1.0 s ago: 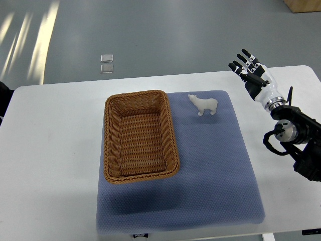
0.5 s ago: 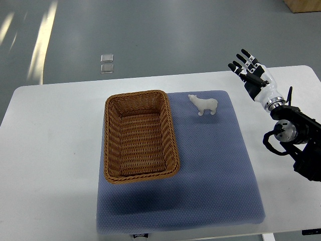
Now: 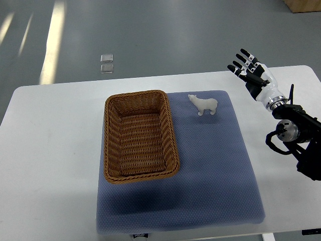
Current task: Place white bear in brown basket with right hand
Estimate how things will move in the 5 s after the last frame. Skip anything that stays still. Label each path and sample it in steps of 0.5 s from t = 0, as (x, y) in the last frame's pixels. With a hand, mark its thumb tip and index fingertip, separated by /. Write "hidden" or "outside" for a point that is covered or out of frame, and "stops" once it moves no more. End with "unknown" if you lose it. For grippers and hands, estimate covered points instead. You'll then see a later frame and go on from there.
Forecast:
white toy bear: (203, 104) (203, 104) (203, 104) (203, 104) (203, 103) (201, 99) (199, 94) (176, 99) (148, 107) (132, 110) (134, 116)
white and black robot hand: (229, 67)/(234, 62) (214, 77)/(222, 69) (209, 90)/(212, 75) (209, 105)/(204, 81) (209, 115)/(198, 86) (207, 107)/(199, 86) (205, 100)/(200, 85) (183, 104)/(177, 90) (157, 111)/(148, 96) (144, 110)/(133, 94) (154, 91)/(144, 68)

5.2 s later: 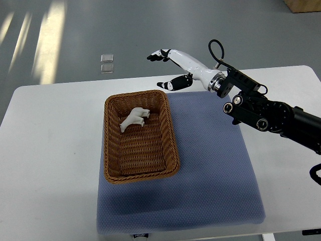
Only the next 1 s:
white and black robot hand: (158, 84)/(148, 58) (185, 78)/(183, 62) (212, 72)/(218, 65)

